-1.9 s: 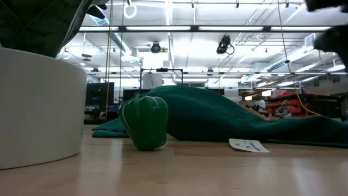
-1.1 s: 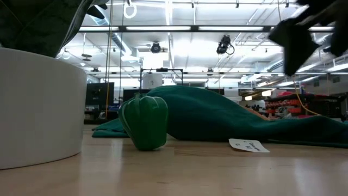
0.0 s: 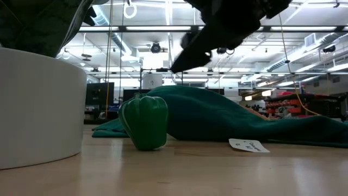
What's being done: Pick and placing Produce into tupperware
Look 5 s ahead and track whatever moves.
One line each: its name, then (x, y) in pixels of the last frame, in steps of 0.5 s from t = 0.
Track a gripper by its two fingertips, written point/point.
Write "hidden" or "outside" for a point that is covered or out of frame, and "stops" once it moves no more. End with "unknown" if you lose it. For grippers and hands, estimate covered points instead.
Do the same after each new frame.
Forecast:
green bell pepper: (145, 121) (145, 121) (145, 121) (145, 121) (145, 122) (149, 113) (174, 70) (176, 64) hidden hidden hidden
robot's right gripper: (190, 53)/(174, 69) (176, 65)/(155, 75) (166, 74)/(143, 83) (157, 113)/(135, 112) (148, 121)/(131, 119) (143, 109)/(133, 109) (178, 59)/(166, 64) (173, 73)/(174, 74) (162, 76)/(169, 79) (170, 91)/(178, 93) (169, 89)/(177, 91)

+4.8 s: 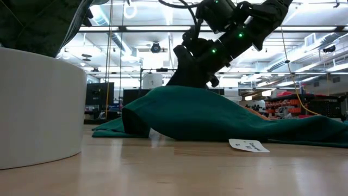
robot's left gripper: (91, 29)/(93, 21) (91, 29)/(93, 21) (91, 29)/(93, 21) (91, 29)/(93, 21) (92, 28)/(94, 21) (98, 25)/(99, 17) (104, 19)/(106, 11) (112, 19)/(114, 11) (123, 23)/(125, 15) stops
robot's right gripper: (169, 89)/(177, 91) (169, 89)/(177, 91) (165, 94)/(174, 96) (164, 95)/(175, 97) (165, 77)/(175, 81) (191, 67)/(194, 68) (227, 54)/(227, 54) (257, 24)/(257, 24) (282, 0)/(282, 0) (287, 4)/(287, 4) (290, 1)/(290, 1)

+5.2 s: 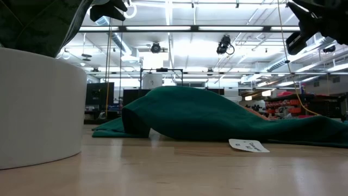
robot's left gripper: (125, 22)/(127, 13) (125, 22)/(127, 13) (125, 8)/outside outside (115, 32)/(116, 23) (105, 21)/(104, 11) (101, 24)/(99, 15) (95, 23)/(92, 14) (96, 27)/(92, 17) (93, 32)/(90, 28) (89, 50)/(89, 50)
robot's right gripper: (289, 2)/(289, 2) (285, 25)/(285, 25) (285, 30)/(285, 30) stops

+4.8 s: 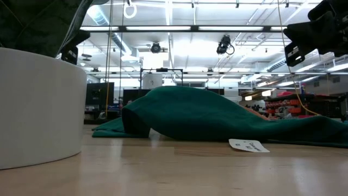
robot's left gripper: (90, 37)/(90, 37) (91, 56)/(90, 55) (92, 62)/(91, 59) stops
robot's right gripper: (285, 30)/(285, 30) (285, 30)/(285, 30) (285, 30)/(285, 30) (285, 30)/(285, 30) (285, 30)/(285, 30) (284, 35)/(284, 35) (273, 48)/(273, 48) stops

